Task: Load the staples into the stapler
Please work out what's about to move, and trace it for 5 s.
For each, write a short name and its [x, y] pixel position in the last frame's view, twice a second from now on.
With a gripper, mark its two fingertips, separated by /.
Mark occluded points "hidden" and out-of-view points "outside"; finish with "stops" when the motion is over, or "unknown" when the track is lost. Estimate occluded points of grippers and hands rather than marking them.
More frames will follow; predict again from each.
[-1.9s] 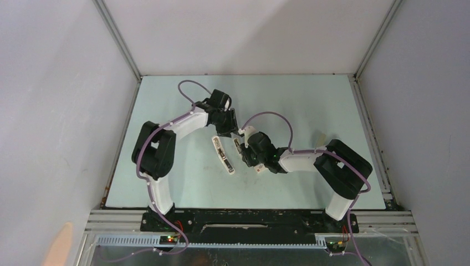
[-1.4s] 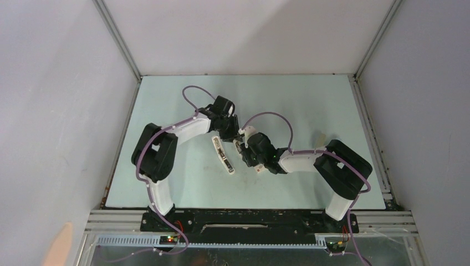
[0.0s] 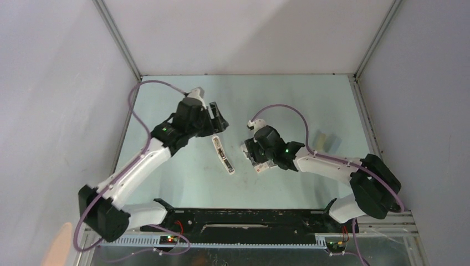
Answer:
small white stapler: [245, 151] [245, 151] [245, 151] [246, 151] [247, 149] [263, 129] [268, 120] stops
robot's left gripper: [212, 128]/[227, 124] [167, 132]/[191, 128] [160, 139]/[184, 137] stops
robot's right gripper: [250, 156]/[260, 151] [242, 146]/[251, 142] [245, 149]/[250, 146] [247, 153]/[251, 152] [247, 154]/[251, 152] [266, 132]/[270, 131] [269, 120]/[272, 119] [268, 121]/[277, 119] [274, 143]/[279, 141] [273, 161]/[275, 160] [270, 163]/[272, 162]

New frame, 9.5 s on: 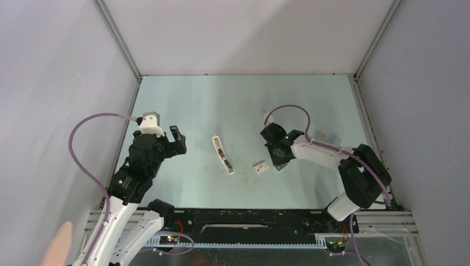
robot's right gripper: [278, 164]/[279, 163] [256, 154]/[258, 154] [227, 159]/[229, 158] [225, 157]/[226, 156] [225, 158]/[226, 158] [224, 159]/[226, 158] [224, 158]/[225, 157] [225, 159]/[226, 158] [226, 160]/[227, 160] [226, 162]/[231, 159] [226, 154]/[231, 151]

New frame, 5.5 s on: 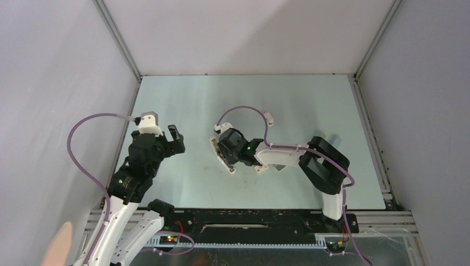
long white stapler: [222, 155] [224, 157] [225, 158] [225, 158] [226, 159] [229, 162] [229, 162] [228, 162] [228, 162] [229, 162] [233, 157]
robot's left gripper: [158, 140]/[181, 136] [162, 140]/[185, 136] [185, 140]/[204, 135] [204, 140]/[214, 136] [212, 142]/[216, 140] [223, 154]/[228, 152] [201, 147]/[215, 143] [163, 145]/[184, 142] [159, 148]/[181, 146] [156, 146]/[178, 142] [156, 146]/[178, 142]
robot's right gripper: [226, 158]/[231, 155] [228, 162]/[235, 157] [234, 171]/[241, 165] [234, 169]/[237, 166] [234, 168]/[236, 166] [234, 169]/[236, 166] [235, 171]/[244, 163] [231, 165]/[241, 157] [230, 166]/[237, 158] [233, 166]/[237, 162] [233, 166]/[237, 162]

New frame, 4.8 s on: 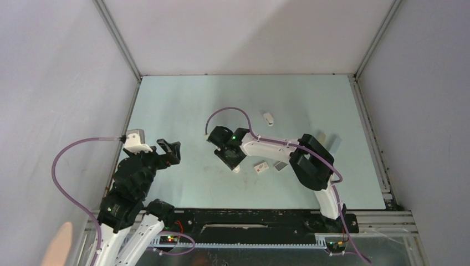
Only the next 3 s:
long white stapler: [229, 162] [241, 148] [252, 135] [261, 123] stops
robot's left gripper: [156, 146]/[178, 142] [156, 146]/[178, 142] [156, 147]/[178, 142] [151, 147]/[173, 142] [121, 150]/[145, 143] [112, 156]/[136, 148] [121, 151]/[145, 143]
robot's right gripper: [233, 167]/[237, 163] [249, 144]/[254, 141] [261, 126]/[268, 124] [267, 117]/[281, 113] [323, 118]/[348, 120] [356, 143]/[383, 151] [356, 145]/[383, 153]

